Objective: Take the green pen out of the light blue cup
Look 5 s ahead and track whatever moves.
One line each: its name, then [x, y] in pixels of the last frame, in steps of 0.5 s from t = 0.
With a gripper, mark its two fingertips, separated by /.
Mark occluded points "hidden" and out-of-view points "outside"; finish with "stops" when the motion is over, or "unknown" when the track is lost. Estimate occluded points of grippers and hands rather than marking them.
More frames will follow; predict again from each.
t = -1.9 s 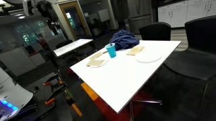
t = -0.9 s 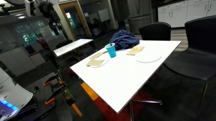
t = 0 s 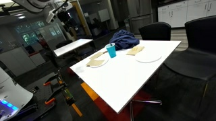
gripper: [78, 33]/[73, 36] [89, 34]/[83, 36] [98, 36]/[91, 38] [103, 38]/[96, 39] [107, 39]/[101, 40] [108, 41]/[103, 42] [109, 43]/[105, 43] [111, 44]/[107, 45] [112, 45]/[108, 45] [113, 46]/[110, 46] [114, 47]/[111, 48]

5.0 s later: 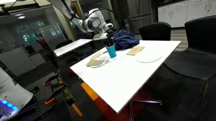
green pen: [112, 50] [112, 50] [112, 48] [110, 42] [108, 33] [108, 28] [104, 33] [100, 42] [98, 52] [98, 60] [100, 65]
gripper: [114, 47]/[111, 48] [113, 48]/[112, 48] [113, 45]/[112, 45] [111, 38]/[110, 38] [108, 29]/[107, 29] [108, 23]/[107, 24] [105, 29]/[104, 29] [102, 37]/[101, 37] [102, 48]/[101, 48] [101, 57]/[101, 56] [103, 63]/[103, 62]

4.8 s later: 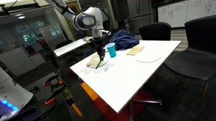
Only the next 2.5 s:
green pen: [99, 64] [101, 67] [102, 68] [103, 68] stops
gripper: [103, 60]/[102, 60] [105, 65]/[104, 64] [108, 64]/[104, 62] [109, 51]/[104, 49] [103, 30]/[97, 32] [96, 23]/[91, 26]

